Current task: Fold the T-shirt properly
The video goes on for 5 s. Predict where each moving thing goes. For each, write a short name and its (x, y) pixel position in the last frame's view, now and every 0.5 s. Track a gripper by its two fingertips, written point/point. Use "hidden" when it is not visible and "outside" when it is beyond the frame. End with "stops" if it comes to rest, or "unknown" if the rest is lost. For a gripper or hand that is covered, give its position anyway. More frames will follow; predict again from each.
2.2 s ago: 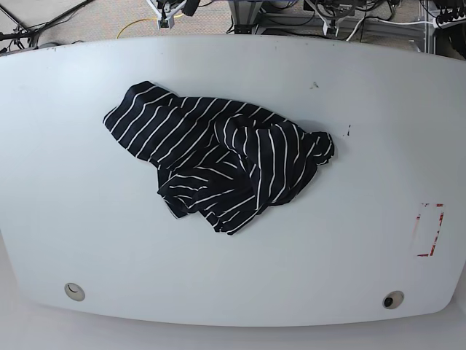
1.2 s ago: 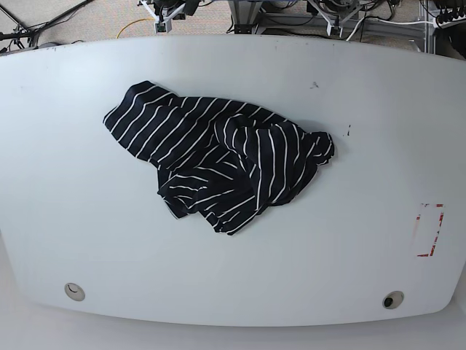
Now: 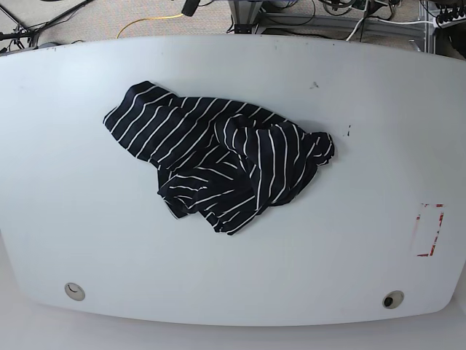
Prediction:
robot's left gripper: (363, 14)/(338, 7) (403, 33)/(375, 29) (414, 71)/(384, 68) (402, 83)/(361, 78) stops
robot's right gripper: outside (161, 1)/(155, 2) (151, 32)/(145, 33) (164, 84)/(142, 88) (199, 144)/(167, 158) (225, 172)/(200, 195) (222, 174)/(204, 199) (225, 179)/(209, 205) (218, 184)/(206, 205) (218, 188)/(206, 208) (211, 189)/(198, 211)

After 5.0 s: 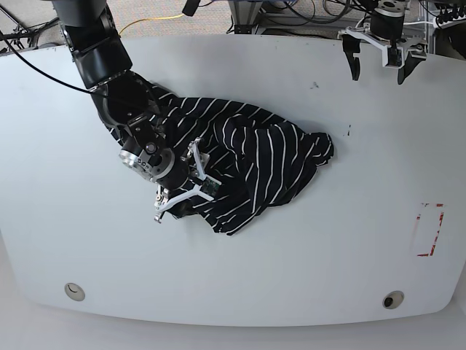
black T-shirt with white stripes: (221, 153) (221, 153) (221, 153) (221, 153) (221, 155) (218, 176) (199, 235) (205, 275) (230, 281) (234, 279) (251, 253)
robot's left gripper: (399, 83)/(360, 80) (399, 83)/(360, 80) (399, 83)/(360, 80) (399, 83)/(359, 80) (399, 90)/(360, 87) (386, 102)/(346, 98) (369, 105)/(329, 99) (372, 126)/(331, 121) (359, 136)/(318, 130) (334, 148)/(293, 139) (385, 149)/(344, 147)
robot's right gripper: (211, 189)/(198, 211) (202, 191)/(189, 214) (213, 188)/(200, 210) (212, 200)/(202, 215) (211, 205)/(210, 206) (218, 275)/(217, 277) outside outside outside outside outside

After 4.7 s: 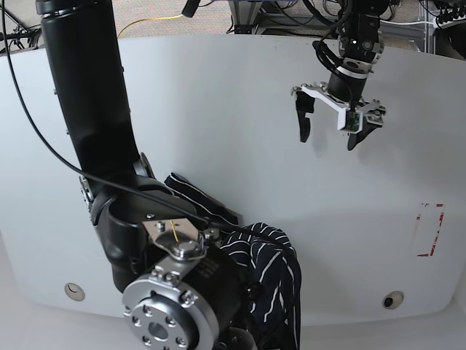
black T-shirt with white stripes: (233, 277) (263, 238) (268, 224) (240, 254) (224, 271) (224, 270) (224, 270) (224, 270) (226, 269) (227, 264) (250, 251)
robot's left gripper: (346, 148)/(305, 140) (404, 147)/(364, 148) (396, 146)/(356, 146) (356, 148)/(315, 142) (312, 158)/(274, 148) (268, 187)/(233, 177) (268, 212)/(234, 205) (256, 211)/(223, 200) (243, 214)/(241, 213) (243, 211)/(242, 210) (317, 205)/(316, 205)
robot's right gripper: outside outside (272, 336)/(271, 338) outside outside outside outside outside outside outside outside

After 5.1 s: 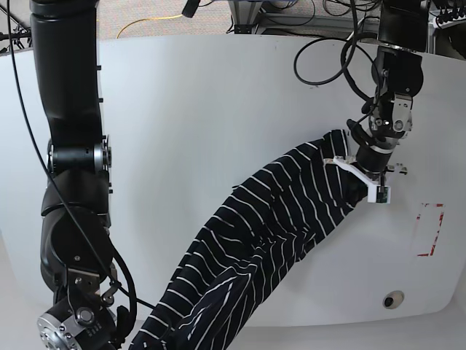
black T-shirt with white stripes: (255, 248) (266, 249) (262, 181) (266, 159) (260, 144) (253, 143) stops
robot's left gripper: (343, 202)/(342, 201) (415, 204)/(414, 204) (409, 175)/(408, 175) (417, 141)/(416, 141) (421, 127)/(420, 126) (422, 126)/(421, 126) (421, 126)/(420, 126) (421, 126)/(421, 126) (421, 126)/(420, 126) (417, 128)/(417, 128) (413, 126)/(413, 126)
robot's right gripper: outside outside (65, 241)/(63, 241) (77, 171)/(75, 171) (72, 142)/(70, 142) (83, 149)/(52, 151) (159, 108)/(130, 123) (216, 96)/(191, 121) (218, 101)/(195, 127) (212, 114)/(194, 135) (223, 91)/(206, 114)

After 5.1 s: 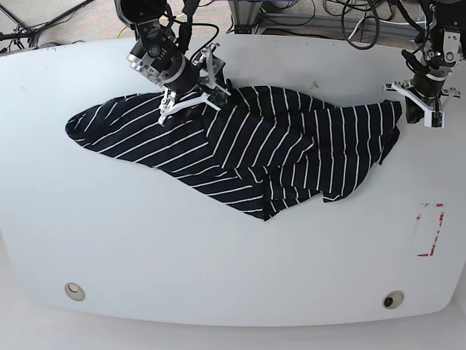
black T-shirt with white stripes: (251, 143) (251, 143) (251, 143) (249, 143) (248, 141) (248, 141) (248, 141) (244, 148) (238, 160) (237, 221) (237, 295)
robot's left gripper: (413, 126)/(412, 126) (413, 126)/(412, 126) (413, 126)/(413, 125) (417, 137)/(405, 136) (403, 148)/(372, 148) (402, 134)/(372, 135) (398, 123)/(369, 123) (378, 128)/(376, 128) (398, 169)/(396, 169) (437, 258)/(435, 258) (459, 289)/(457, 289)
robot's right gripper: (221, 95)/(204, 118) (213, 110)/(195, 132) (208, 118)/(205, 121) (170, 150)/(170, 150) (151, 171)/(150, 172) (153, 167)/(152, 168) (154, 165)/(153, 165) (152, 168)/(151, 168) (114, 225)/(113, 226) (62, 311)/(61, 312) (9, 338)/(8, 338)

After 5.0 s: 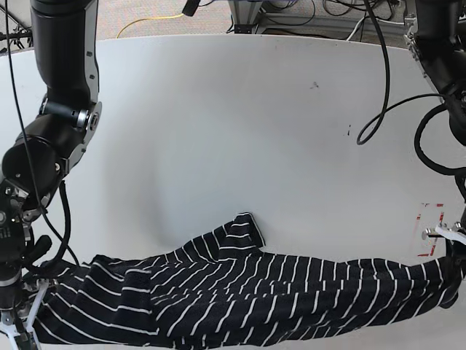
black T-shirt with white stripes: (237, 295) (228, 212) (237, 164) (239, 142) (238, 141) (237, 140) (237, 140) (237, 140) (238, 140) (239, 141) (243, 154)
robot's left gripper: (459, 289)/(457, 289) (419, 201)/(417, 201) (412, 138)/(410, 138) (408, 114)/(406, 114) (416, 118)/(397, 112) (414, 163)/(393, 154) (407, 183)/(388, 178) (376, 172)/(358, 166) (377, 171)/(359, 166) (368, 171)/(367, 171) (394, 203)/(393, 203)
robot's right gripper: (9, 338)/(8, 338) (43, 218)/(42, 218) (72, 135)/(71, 135) (92, 99)/(91, 99) (96, 97)/(95, 97) (96, 100)/(95, 100) (98, 99)/(97, 99) (101, 103)/(100, 103) (100, 106)/(99, 106) (99, 113)/(98, 114) (91, 135)/(91, 135)

